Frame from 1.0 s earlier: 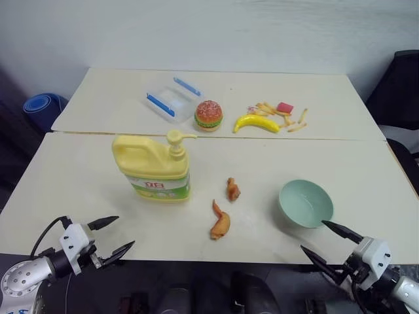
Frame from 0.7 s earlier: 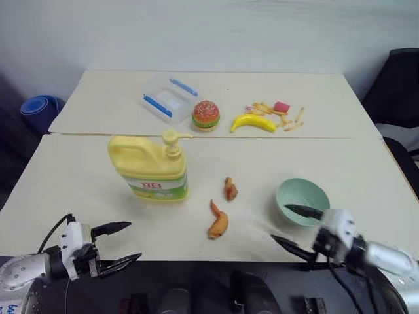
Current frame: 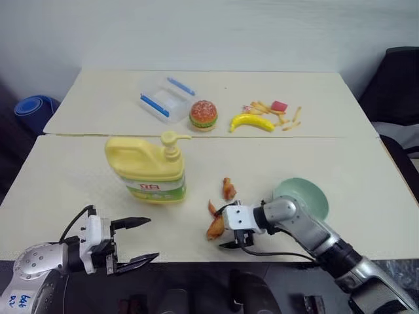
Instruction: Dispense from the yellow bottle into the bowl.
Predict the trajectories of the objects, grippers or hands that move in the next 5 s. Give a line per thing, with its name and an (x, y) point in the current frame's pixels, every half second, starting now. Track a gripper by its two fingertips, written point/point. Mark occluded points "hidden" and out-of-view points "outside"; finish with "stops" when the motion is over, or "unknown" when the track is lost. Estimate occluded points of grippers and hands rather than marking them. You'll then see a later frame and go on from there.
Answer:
toy chicken wing: (217, 222) (221, 230) (333, 156) (355, 201) hidden (361, 204) (361, 204) (358, 202) (365, 206) (367, 207) hidden
toy chicken drumstick: (229, 190) (229, 190) (236, 190) (226, 188) (229, 190) (224, 185) (276, 170) (346, 174) (339, 174) (338, 173) hidden
green bowl: (302, 202) (302, 202) (309, 205) (299, 199) (302, 201) (302, 201) (302, 201) (300, 200) (305, 203) (302, 192) (250, 162)
yellow bottle pump head: (172, 139) (172, 139) (182, 138) (165, 139) (172, 139) (172, 139) (171, 139) (168, 139) (175, 138) stops
left gripper: (151, 220)/(160, 253) (155, 214)/(164, 247) (172, 201)/(180, 237) (181, 200)/(189, 235) (153, 198)/(166, 228) (152, 198)/(166, 228) (164, 198)/(176, 231) (172, 199)/(181, 233) (165, 199)/(174, 232) (158, 184)/(168, 215) (132, 124)/(143, 146)
right gripper: (214, 214)/(218, 245) (210, 226)/(213, 241) (323, 145)/(315, 160) (360, 177)/(344, 194) (249, 173)/(239, 194) (231, 178)/(222, 192) (279, 167)/(268, 179) (335, 181)/(323, 194) (297, 200)/(285, 221) (280, 201)/(274, 211) (245, 182)/(241, 191)

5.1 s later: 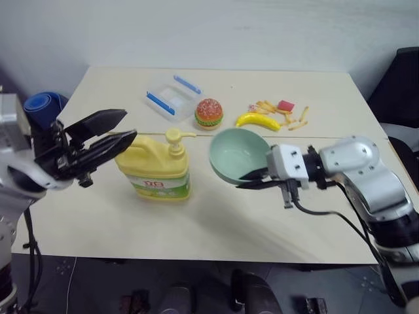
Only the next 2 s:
green bowl: (240, 156) (209, 149) (211, 151) (210, 152) (227, 162)
yellow bottle pump head: (176, 137) (168, 137) (168, 141) stops
left gripper: (127, 112)/(137, 132) (183, 110)/(185, 114) (186, 118)/(188, 122) (186, 123)/(188, 127) (181, 127)/(183, 131)
right gripper: (238, 179)/(235, 187) (213, 170)/(212, 180) (213, 171)/(212, 180) (213, 170)/(210, 180) (227, 178)/(223, 186)

